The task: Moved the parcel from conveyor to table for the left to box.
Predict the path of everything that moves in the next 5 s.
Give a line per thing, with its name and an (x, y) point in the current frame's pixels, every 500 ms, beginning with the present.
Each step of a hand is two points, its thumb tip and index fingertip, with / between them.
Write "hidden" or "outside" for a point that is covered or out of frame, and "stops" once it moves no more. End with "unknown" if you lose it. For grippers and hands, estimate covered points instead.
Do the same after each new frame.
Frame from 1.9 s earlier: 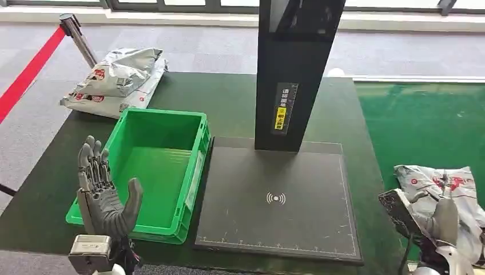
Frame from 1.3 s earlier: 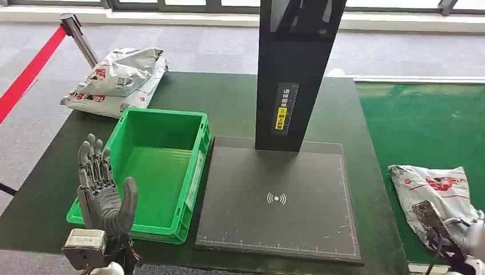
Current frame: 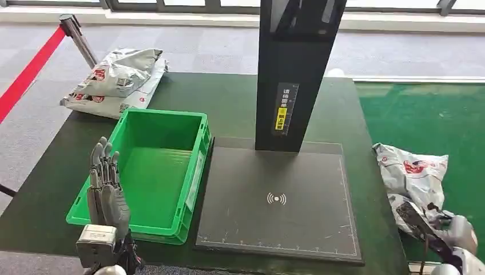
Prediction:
gray plastic parcel with red logo: (414, 187) (385, 173) (376, 185) (375, 185) (376, 185) (376, 185) (372, 185) (363, 188) (355, 190) (341, 190) (327, 186)
gray plastic parcel with black and red print: hidden hidden hidden hidden hidden hidden hidden hidden (483, 194) (481, 201) (480, 207)
left robot hand: (108, 186)/(98, 145) (115, 178)/(106, 138) (120, 169)/(112, 130) (124, 162)/(116, 124) (125, 162)/(119, 126) (127, 163)/(121, 128) (131, 162)/(126, 127) (134, 160)/(130, 125) (137, 157)/(134, 123) (136, 164)/(132, 129) (137, 167)/(132, 131)
right robot hand: (424, 216)/(433, 207) (386, 190)/(397, 192) (385, 186)/(395, 183) (387, 184)/(395, 170) (392, 185)/(407, 162) (396, 185)/(418, 155) (380, 172)/(401, 161) (367, 173)/(384, 165) (355, 173)/(367, 169) (346, 172)/(359, 164) (336, 167)/(350, 157)

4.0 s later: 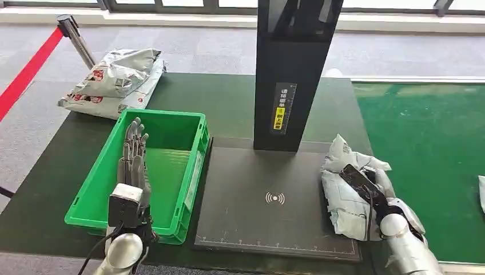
gray plastic parcel with red logo: (355, 190) (341, 190) (327, 186) (313, 166) (298, 147) (276, 140) (258, 140) (246, 141) (249, 146) (252, 146) (256, 146)
gray plastic parcel with black and red print: (483, 194) (481, 201) (480, 207) (478, 210) (476, 212) (470, 210) (469, 212) (467, 213) (465, 213) (462, 215) (459, 216)
left robot hand: (137, 157)/(134, 123) (136, 164)/(132, 129) (137, 167)/(132, 131) (146, 158)/(142, 124) (155, 148)/(152, 116) (155, 144)/(153, 112) (156, 142)/(154, 111) (152, 152)/(149, 119) (138, 160)/(134, 126) (175, 155)/(170, 111) (266, 175)/(277, 129)
right robot hand: (355, 173)/(367, 169) (346, 172)/(359, 164) (336, 167)/(350, 157) (323, 150)/(336, 141) (310, 134)/(323, 125) (294, 129)/(304, 119) (279, 129)/(288, 119) (261, 135)/(267, 125) (298, 134)/(283, 93) (371, 166)/(319, 94) (464, 221)/(430, 122)

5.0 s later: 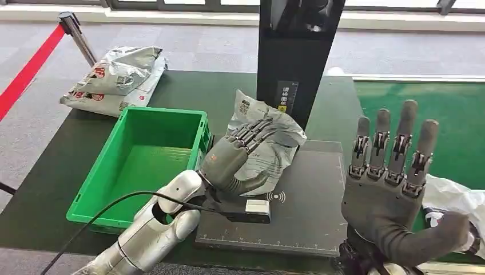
gray plastic parcel with red logo: (256, 146) (251, 145) (246, 144) (246, 149) (247, 154) (247, 160) (236, 156) (150, 112) (121, 124) (143, 127) (164, 149)
gray plastic parcel with black and red print: (459, 216) (456, 216) (454, 216) (451, 216) (448, 217) (445, 218) (443, 218) stops
left robot hand: (266, 175)/(277, 129) (261, 172)/(270, 137) (257, 169)/(264, 144) (257, 172)/(259, 151) (258, 176)/(256, 157) (259, 181)/(252, 163) (249, 181)/(236, 165) (177, 122)/(155, 111) (145, 122)/(124, 112) (150, 123)/(129, 109) (140, 116)/(103, 90)
right robot hand: (464, 221)/(430, 122) (415, 210)/(412, 117) (367, 200)/(394, 113) (360, 200)/(394, 114) (364, 202)/(398, 117) (368, 205)/(402, 119) (370, 205)/(405, 120) (374, 204)/(411, 124) (368, 192)/(402, 118) (364, 190)/(398, 116) (353, 177)/(389, 107)

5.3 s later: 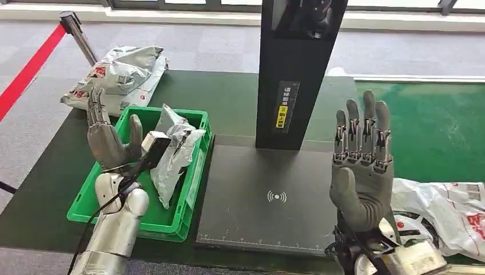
gray plastic parcel with black and red print: (440, 219) (440, 219) (440, 219) (440, 219) (439, 218) (435, 217) (428, 191) (426, 150) (430, 141) (423, 135) (386, 140)
crumpled white parcel with red logo: hidden hidden hidden hidden hidden (482, 195) (481, 205) (481, 209) (479, 211) (476, 211) (474, 211)
left robot hand: (134, 116)/(95, 89) (112, 167)/(74, 112) (87, 161)/(78, 125) (80, 158)/(84, 130) (88, 156)/(92, 129) (94, 154)/(98, 128) (91, 159)/(95, 132) (89, 162)/(92, 133) (91, 157)/(94, 130) (93, 153)/(97, 128) (100, 150)/(104, 126)
right robot hand: (346, 170)/(382, 103) (344, 144)/(381, 109) (415, 190)/(449, 168) (448, 213)/(477, 198) (443, 221)/(466, 210) (428, 226)/(446, 218) (424, 208)/(445, 198) (420, 186)/(450, 171) (425, 185)/(460, 171) (416, 177)/(456, 168) (387, 171)/(420, 162)

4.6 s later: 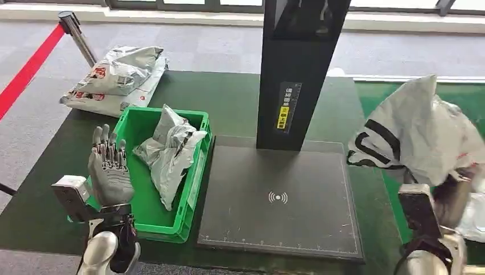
gray plastic parcel with black and red print: (421, 134) (377, 142) (333, 149) (298, 158) (298, 175) (280, 181) (273, 184) (273, 184) (273, 184) (280, 186) (277, 178)
crumpled white parcel with red logo: (476, 211) (473, 211) (470, 211) (468, 211) (464, 211) (461, 212) (457, 213) (453, 213) (450, 213) (447, 213) (444, 215)
left robot hand: (94, 153)/(98, 128) (102, 150)/(106, 125) (110, 147)/(114, 123) (117, 144)/(121, 121) (119, 144)/(123, 122) (138, 145)/(138, 119) (162, 144)/(160, 115) (209, 154)/(200, 115) (263, 193)/(276, 160) (258, 197)/(271, 179) (252, 194)/(260, 171)
right robot hand: (413, 175)/(455, 167) (380, 170)/(411, 161) (348, 165)/(368, 155) (321, 162)/(329, 149) (317, 167)/(313, 146) (307, 173)/(293, 150) (320, 163)/(299, 132) (368, 169)/(340, 112) (435, 214)/(412, 129) (433, 217)/(411, 131) (453, 229)/(430, 138)

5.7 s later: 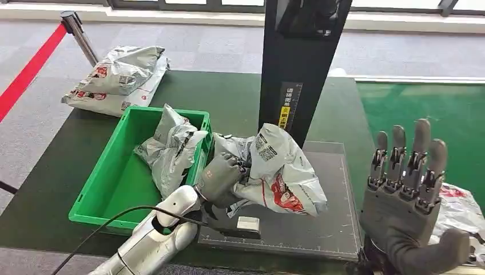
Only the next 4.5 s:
gray plastic parcel with black and red print: (271, 172) (161, 125) (94, 101) (92, 109) (89, 117) (88, 120) (117, 115) (126, 110) (117, 136) (115, 156)
left robot hand: (243, 194)/(246, 167) (170, 160)/(146, 147) (125, 139)/(86, 135) (123, 136)/(85, 133) (118, 132)/(83, 132) (112, 130)/(81, 131) (135, 128)/(102, 121) (138, 131)/(99, 109) (116, 127)/(74, 96) (138, 131)/(108, 97)
right robot hand: (465, 236)/(439, 141) (465, 241)/(444, 148) (462, 239)/(444, 149) (454, 228)/(435, 139) (445, 217)/(427, 130) (441, 210)/(423, 124) (446, 216)/(431, 127) (444, 221)/(428, 131) (440, 222)/(422, 131) (438, 225)/(418, 133)

